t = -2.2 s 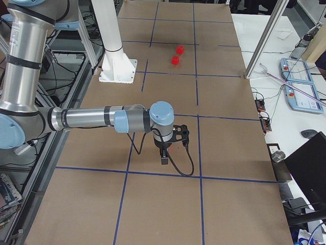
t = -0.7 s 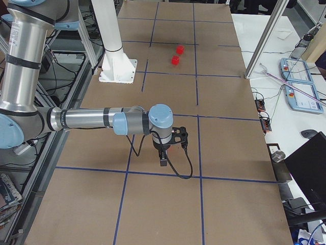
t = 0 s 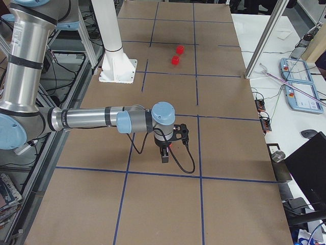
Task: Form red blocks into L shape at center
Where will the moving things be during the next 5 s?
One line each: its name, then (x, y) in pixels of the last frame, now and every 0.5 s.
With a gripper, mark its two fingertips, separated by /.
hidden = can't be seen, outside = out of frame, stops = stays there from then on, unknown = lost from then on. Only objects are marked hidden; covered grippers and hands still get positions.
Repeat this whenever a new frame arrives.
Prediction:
red block: (166, 142) (166, 142) (166, 142) (166, 142) (166, 142) (167, 138) (168, 135) (168, 121) (167, 101) (167, 81) (166, 73)
robot's right gripper: (162, 143)/(164, 160) (163, 135)/(166, 150) (166, 127)/(169, 141) (167, 129)/(170, 141) (164, 132)/(168, 144) (163, 135)/(168, 147) (167, 134)/(169, 142) (167, 117)/(169, 124) (167, 91)/(168, 98) (167, 73)/(166, 79) (168, 69)/(167, 74)

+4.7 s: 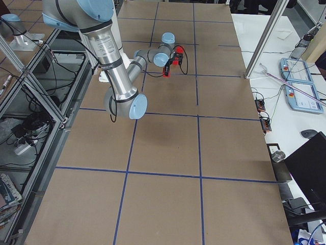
robot's left gripper: outside outside outside outside outside outside outside outside outside (177, 2)/(176, 4) (181, 14)/(178, 16)
robot's right gripper: (167, 70)/(167, 76) (169, 68)/(168, 74) (167, 69)/(167, 74) (166, 69)/(165, 74) (165, 69)/(165, 74) (165, 68)/(164, 73) (165, 69)/(164, 74) (165, 67)/(164, 74) (166, 61)/(165, 70) (169, 60)/(168, 70) (172, 68)/(172, 78)

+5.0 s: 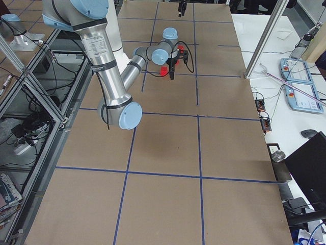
robot's left gripper: (181, 15)/(178, 16) (179, 29)/(177, 31) (175, 44)/(172, 47) (175, 50)/(172, 54) (175, 55)/(172, 60) (177, 57)/(173, 62) (178, 58)/(176, 61) (178, 59)/(177, 63) (174, 65)/(174, 69) (171, 68)/(171, 72) (170, 68)/(170, 73)
robot's right gripper: (172, 69)/(172, 79) (174, 79)/(175, 90) (173, 85)/(173, 96) (172, 87)/(173, 98) (172, 87)/(173, 98) (172, 87)/(173, 98) (172, 87)/(173, 98) (172, 87)/(173, 98) (171, 89)/(172, 100) stops

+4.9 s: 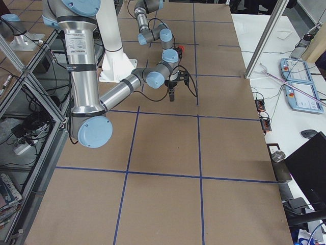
robot's left gripper: (170, 68)/(170, 73) (170, 69)/(170, 73) (169, 69)/(169, 73) (169, 69)/(169, 73) (169, 69)/(169, 73) (169, 69)/(169, 74) (171, 64)/(170, 71) (176, 50)/(175, 55) (182, 40)/(179, 45) (183, 41)/(179, 46) (182, 43)/(178, 48)

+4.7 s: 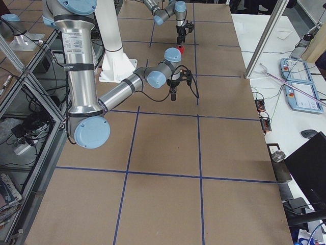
robot's left gripper: (182, 42)/(179, 47) (181, 43)/(178, 49) (181, 45)/(178, 50) (179, 47)/(176, 52) (178, 50)/(176, 53) (177, 49)/(178, 52) (169, 51)/(173, 54) (166, 56)/(172, 58) (168, 58)/(174, 58) (170, 63)/(176, 63) (167, 65)/(173, 65)

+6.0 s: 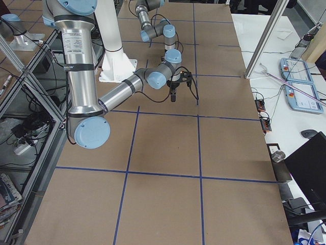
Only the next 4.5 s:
robot's left gripper: (166, 67)/(172, 66) (166, 67)/(172, 67) (165, 67)/(172, 67) (165, 68)/(171, 68) (164, 68)/(172, 68) (163, 67)/(174, 67) (162, 61)/(173, 62) (163, 53)/(174, 54) (165, 45)/(175, 47) (171, 36)/(177, 41)
robot's right gripper: (173, 89)/(173, 101) (173, 89)/(173, 101) (173, 89)/(173, 101) (173, 89)/(173, 101) (173, 89)/(173, 101) (173, 89)/(173, 101) (173, 89)/(173, 101) (174, 90)/(174, 101) (180, 94)/(179, 106) (186, 104)/(186, 117)

